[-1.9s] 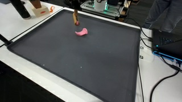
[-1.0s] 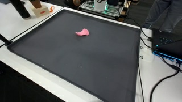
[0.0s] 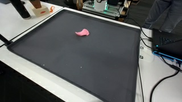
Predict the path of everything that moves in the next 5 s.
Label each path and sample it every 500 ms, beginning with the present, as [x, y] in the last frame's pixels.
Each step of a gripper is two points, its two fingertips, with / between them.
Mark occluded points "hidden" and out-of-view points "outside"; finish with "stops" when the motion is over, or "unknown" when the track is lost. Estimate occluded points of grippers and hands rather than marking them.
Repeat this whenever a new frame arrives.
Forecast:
wooden hand roller: [79, 2] [77, 6] [76, 10] [72, 12] [69, 14] [66, 16] [63, 16] [65, 17] [69, 18] [78, 20] [85, 21]
gripper: outside outside outside [63, 2]/outside [60, 3]/[65, 0] [56, 3]/[61, 1] [52, 2]/[59, 0] [52, 1]/outside [60, 3]/[68, 1] [75, 8]/[81, 5] [84, 12]/[87, 7]

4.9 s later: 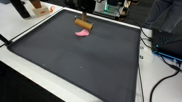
wooden hand roller: [84, 22] [86, 21] [87, 20] [90, 14] [92, 8] [91, 1] [92, 1] [90, 15] [86, 23] [85, 26] [83, 27]
gripper: [83, 11]/[86, 7] [88, 13]/[89, 8] [89, 12]/[89, 6] [91, 4]/outside outside outside outside [88, 4]/outside [83, 15]/[86, 11] [81, 19]/[84, 15] [80, 19]/[83, 16]

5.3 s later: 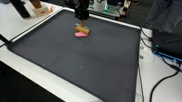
wooden hand roller: [82, 28] [82, 28] [81, 29] [80, 30] [79, 30] [77, 31] [74, 29] [72, 26] [70, 23] [70, 20] [69, 17]
gripper: [80, 19]/[83, 16] [79, 20]/[82, 17] [78, 20]/[82, 17] [77, 21]/[81, 18] [75, 21]/[80, 18] [74, 22]/[78, 19] [72, 22]/[77, 20] [70, 19]/[75, 18] [65, 6]/[72, 6] outside outside

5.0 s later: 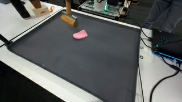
wooden hand roller: [69, 17] [67, 17] [66, 17] [64, 19] [63, 21] [62, 23] [60, 24] [59, 25] [59, 26] [62, 28] [67, 30]
gripper: outside outside [53, 3]/outside [53, 9]/[58, 5] [52, 13]/[56, 9] [52, 15]/[55, 11] [49, 15]/[53, 11] [46, 15]/[51, 12] [45, 14]/[52, 11] [49, 17]/[57, 13] [56, 19]/[63, 15]

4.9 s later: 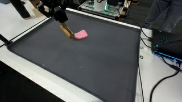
wooden hand roller: [67, 30] [68, 31] [76, 34] [83, 31] [90, 28] [92, 28] [92, 28] [92, 28] [92, 28] [92, 27] [91, 23]
gripper: [55, 19]/[63, 15] [56, 20]/[64, 16] [68, 23]/[76, 20] [79, 20]/[87, 18] [89, 16]/[95, 16] [93, 17]/[99, 18] [94, 17]/[101, 19] [96, 18]/[102, 20] [96, 18]/[102, 20] [95, 16]/[101, 18] [93, 13]/[99, 14]

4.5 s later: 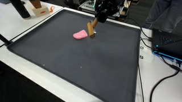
wooden hand roller: [92, 28] [92, 23] [91, 19] [89, 13] [87, 7] [88, 8] [88, 14] [88, 24] [86, 29] [85, 30] [85, 31]
gripper: [95, 16]/[101, 18] [93, 13]/[99, 15] [89, 5]/[97, 6] outside outside outside outside [83, 12]/[90, 10] [80, 18]/[87, 17] [79, 20]/[85, 19] [79, 21]/[85, 19]

